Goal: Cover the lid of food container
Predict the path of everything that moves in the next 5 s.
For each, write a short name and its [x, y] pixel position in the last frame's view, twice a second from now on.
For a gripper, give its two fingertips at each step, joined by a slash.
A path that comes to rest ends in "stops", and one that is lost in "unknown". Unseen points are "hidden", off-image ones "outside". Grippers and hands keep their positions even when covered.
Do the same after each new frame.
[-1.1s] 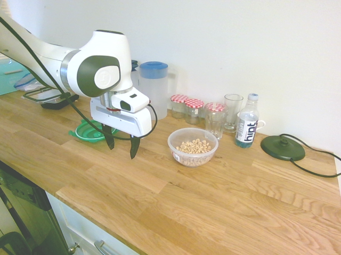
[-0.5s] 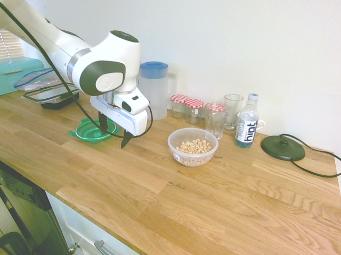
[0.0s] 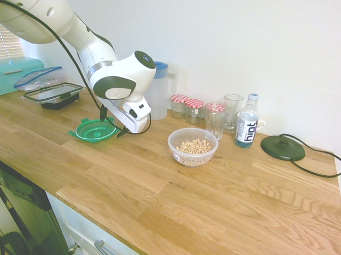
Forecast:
green plastic lid: [95, 131] [95, 130] [94, 130] [94, 130] [90, 127] [87, 126] [88, 121] [121, 108] [164, 102] [197, 104] [208, 115]
gripper: [119, 135]/[105, 121] [111, 136]/[99, 120] [110, 136]/[100, 119] [108, 135]/[101, 124] [106, 133]/[103, 129] [102, 133]/[101, 132] [103, 114]/[102, 113] [133, 94]/[132, 94] [182, 80]/[181, 80] [208, 83]/[208, 83] [203, 101]/[203, 102]

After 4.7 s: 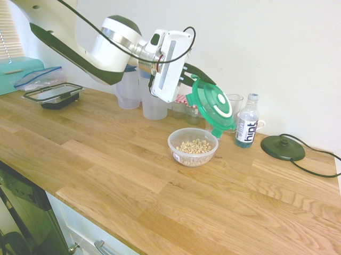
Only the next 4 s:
green plastic lid: [212, 106] [204, 123] [200, 128] [197, 127] [195, 128] [192, 131] [190, 134] [189, 137] [189, 138]
gripper: [210, 85]/[210, 85] [200, 105]/[199, 106] [196, 106]/[196, 107] [191, 107]/[191, 108] [189, 110]/[189, 111] [185, 112]/[185, 112] [178, 114]/[173, 124] [170, 112]/[158, 123] [142, 111]/[123, 116]

